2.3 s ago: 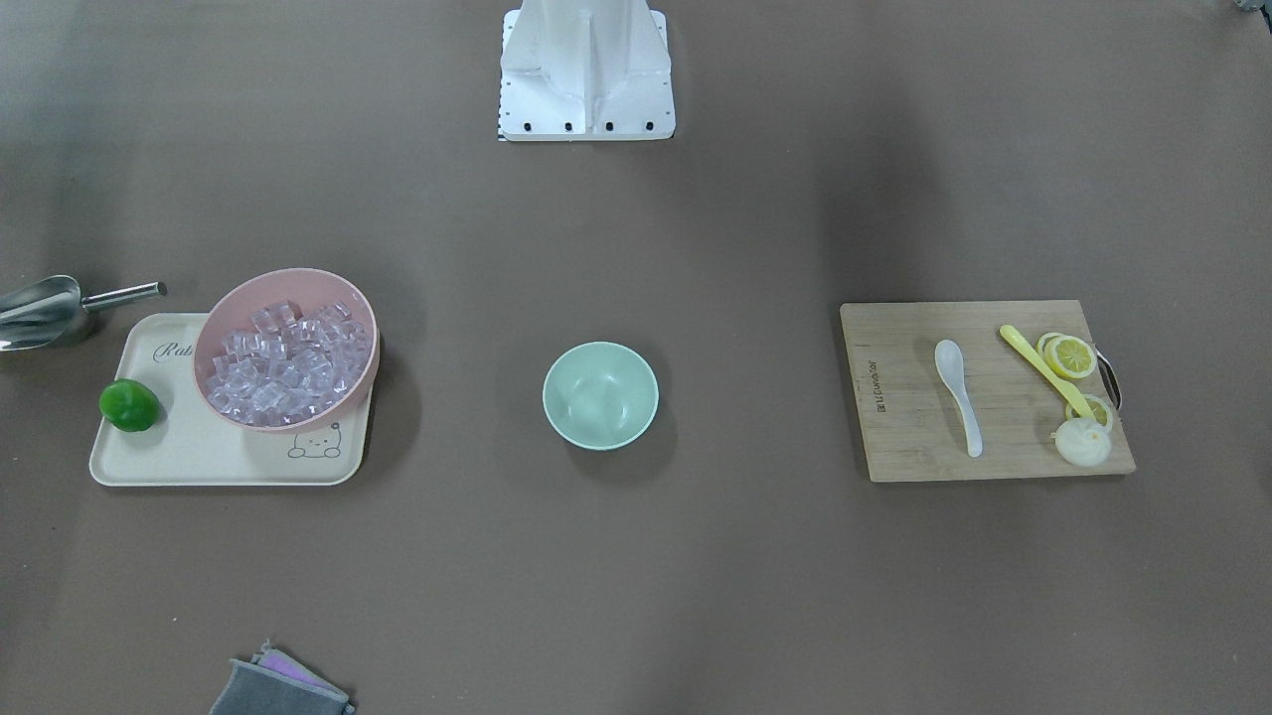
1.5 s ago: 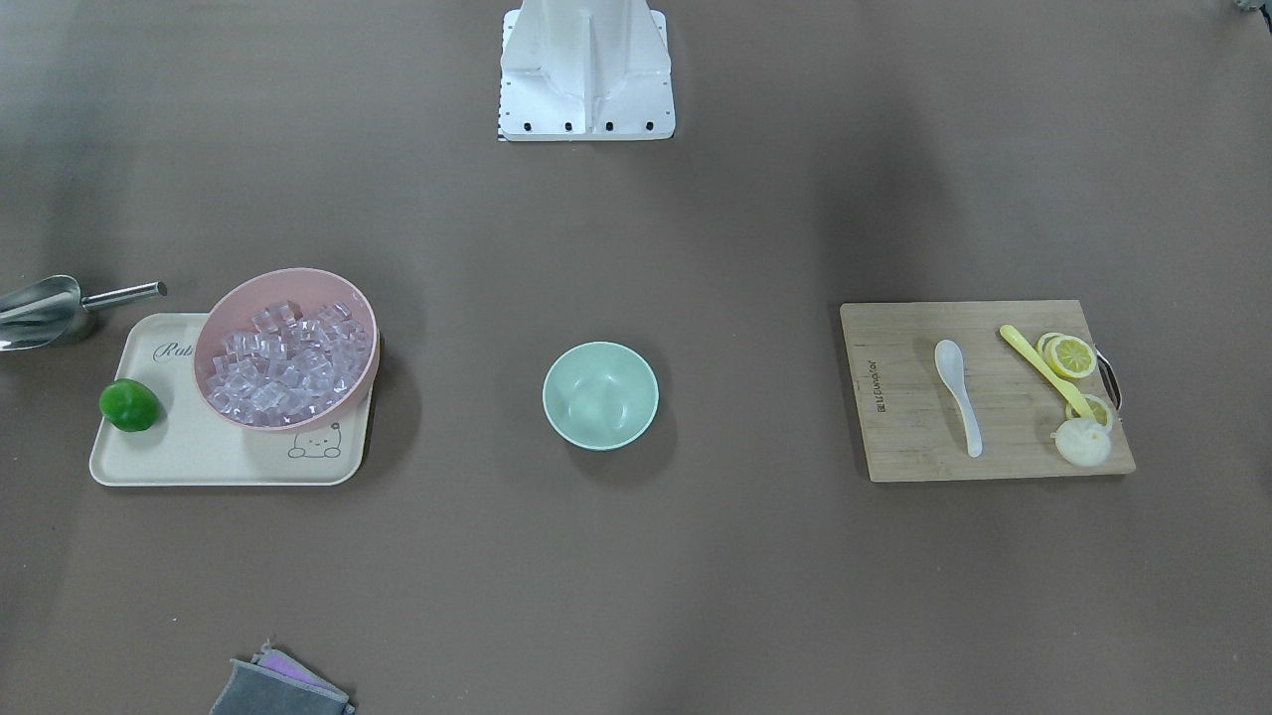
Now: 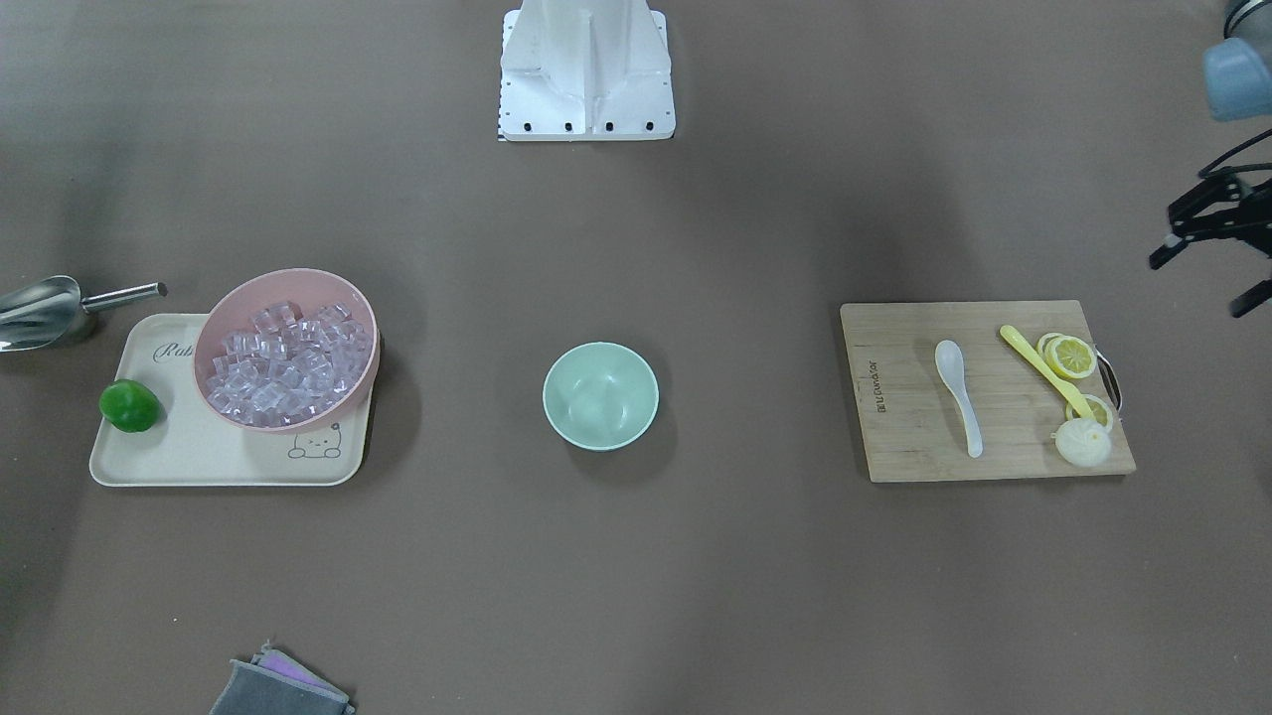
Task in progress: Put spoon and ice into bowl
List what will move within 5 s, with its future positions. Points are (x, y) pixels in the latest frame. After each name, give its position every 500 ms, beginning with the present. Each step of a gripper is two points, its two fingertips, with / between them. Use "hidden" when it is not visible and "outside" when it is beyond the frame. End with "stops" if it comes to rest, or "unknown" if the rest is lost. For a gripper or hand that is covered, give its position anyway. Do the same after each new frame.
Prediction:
white ceramic spoon: (958, 391) (958, 391) (958, 391) (958, 391) (958, 391) (957, 392) (928, 383) (900, 374) (809, 369) (715, 363) (640, 364)
robot's left gripper: (1224, 312)/(1147, 268) (1100, 343)/(1031, 310) (1039, 385)/(967, 370) (1026, 421)/(953, 410) (1007, 428)/(944, 419) (984, 429)/(953, 425) (967, 424)/(954, 422) (925, 413)/(913, 413) (803, 394)/(793, 396) (707, 390)/(697, 392) (662, 391)/(652, 393)
robot's right gripper: outside (78, 231)/outside (166, 287)/(76, 298) (211, 312)/(120, 312) (229, 318)/(137, 316) (232, 318)/(141, 316) (233, 316)/(141, 315) (250, 326)/(160, 327) (293, 367)/(208, 369) (282, 408)/(197, 404) (278, 421)/(193, 414)

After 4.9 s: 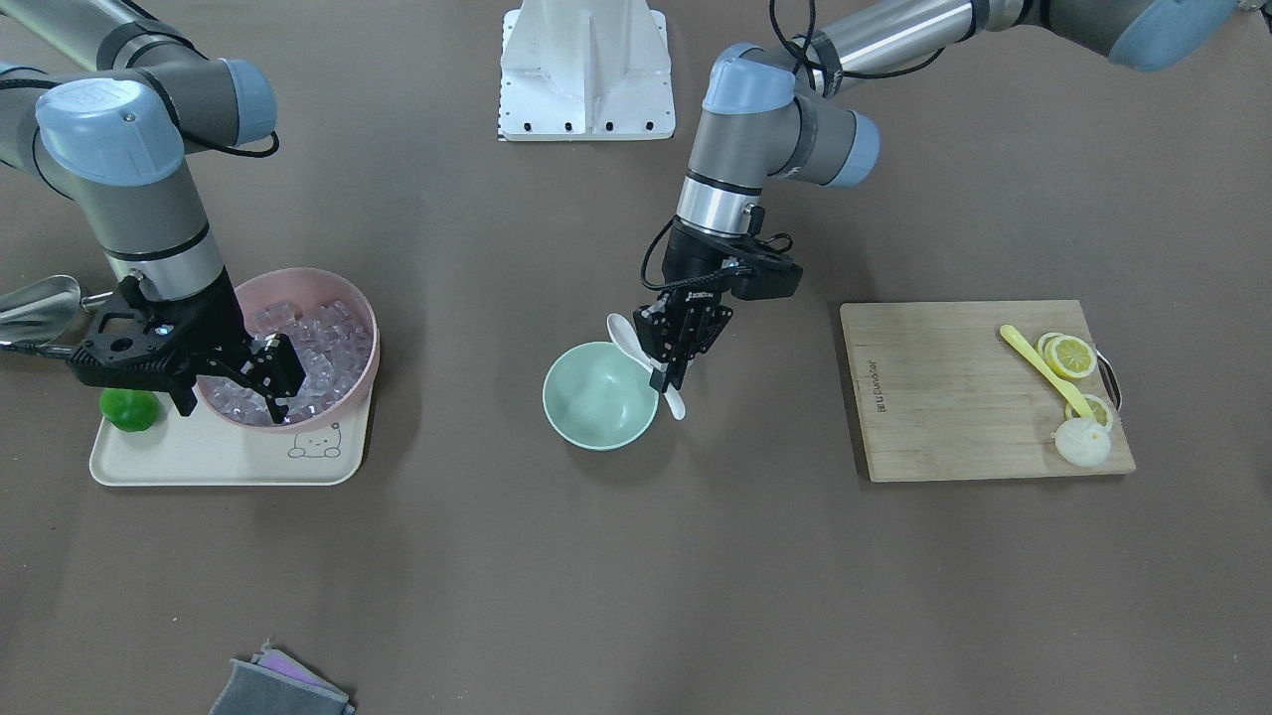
white ceramic spoon: (642, 360) (632, 380) (622, 400) stops
clear ice cube: (252, 397) (252, 397) (252, 397) (252, 397) (252, 397) (252, 397) (252, 397) (252, 397) (253, 392) (254, 378) (314, 365)
robot's left gripper: (669, 390)/(659, 392) (649, 396)/(637, 398) (664, 360)/(605, 362) (727, 331)/(661, 324) (743, 332)/(677, 326) (745, 334)/(679, 328) (747, 335)/(681, 330) (748, 336)/(682, 331) (748, 336)/(682, 331) (747, 336)/(681, 331) (777, 344)/(707, 336)
robot's right gripper: (278, 419)/(194, 413) (277, 427)/(194, 416) (274, 428)/(197, 414) (274, 426)/(221, 415) (265, 419)/(226, 410) (269, 413)/(227, 404) (267, 410)/(227, 400) (269, 408)/(234, 400) (269, 407)/(237, 398) (265, 387)/(246, 382) (301, 378)/(281, 373)

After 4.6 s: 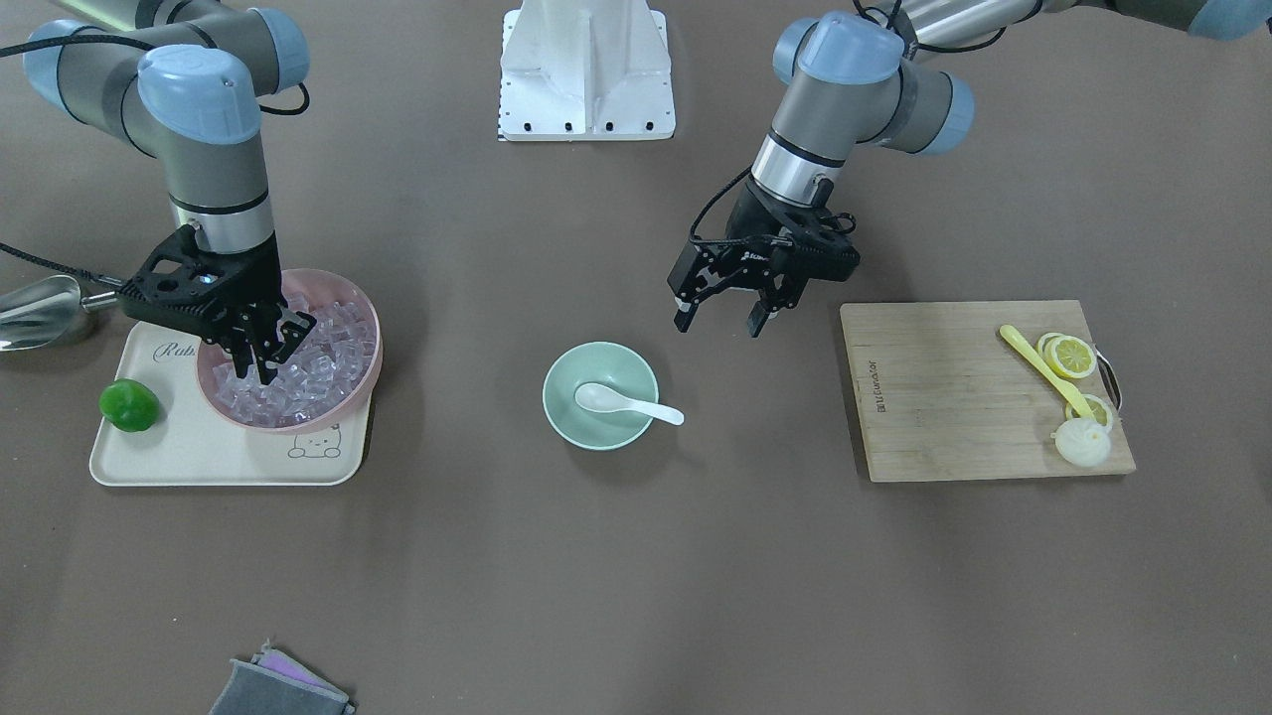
clear ice cube: (254, 375) (332, 362) (410, 349) (484, 344) (553, 360) (592, 372) (587, 379) (582, 385) stops
robot's left gripper: (746, 336)/(681, 330) (808, 350)/(735, 342) (1019, 377)/(933, 359) (1208, 353)/(1135, 335) outside/(1244, 333) outside/(1255, 330) outside/(1256, 317) outside outside outside outside
robot's right gripper: (268, 382)/(249, 377) (319, 377)/(300, 373) (407, 360)/(387, 358) (503, 348)/(485, 347) (581, 369)/(563, 366) (620, 374)/(583, 370) (609, 355)/(534, 347) (409, 357)/(323, 357) (89, 350)/outside outside outside

